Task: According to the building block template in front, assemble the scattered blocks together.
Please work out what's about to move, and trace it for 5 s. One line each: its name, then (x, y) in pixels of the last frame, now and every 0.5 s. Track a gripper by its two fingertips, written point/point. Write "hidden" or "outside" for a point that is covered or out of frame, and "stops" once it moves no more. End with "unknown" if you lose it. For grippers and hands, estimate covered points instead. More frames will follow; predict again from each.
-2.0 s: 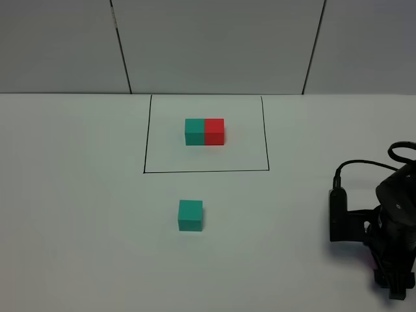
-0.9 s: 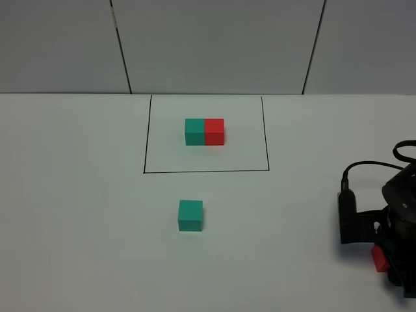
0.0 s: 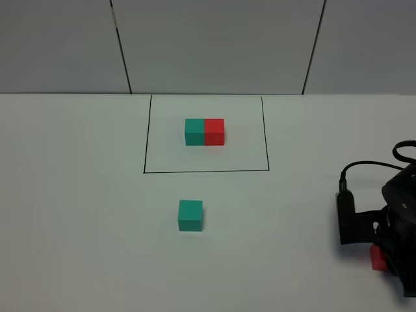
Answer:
red cube: (384, 254) (364, 250) (333, 238) (301, 228) (279, 226) (260, 227) (246, 225) (234, 220) (227, 216) (220, 216) (214, 217)
black robot gripper: (393, 270)/(386, 246) (374, 265)/(370, 242) (344, 255)/(342, 231) (311, 244)/(310, 221) (287, 240)/(285, 219) (266, 239)/(264, 218) (250, 235)/(249, 216) (238, 231)/(238, 211) (231, 226)/(230, 207) (224, 226)/(224, 207) (219, 227)/(219, 208)

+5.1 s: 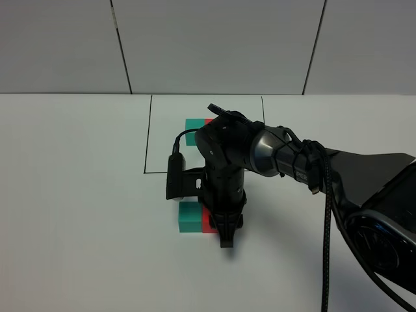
black robot gripper: (218, 228)/(218, 208) (217, 228)/(216, 208) (215, 231)/(215, 204) (218, 231)/(218, 198) (226, 224)/(225, 192) (249, 188)/(249, 161) (337, 139)/(336, 115) outside outside outside outside

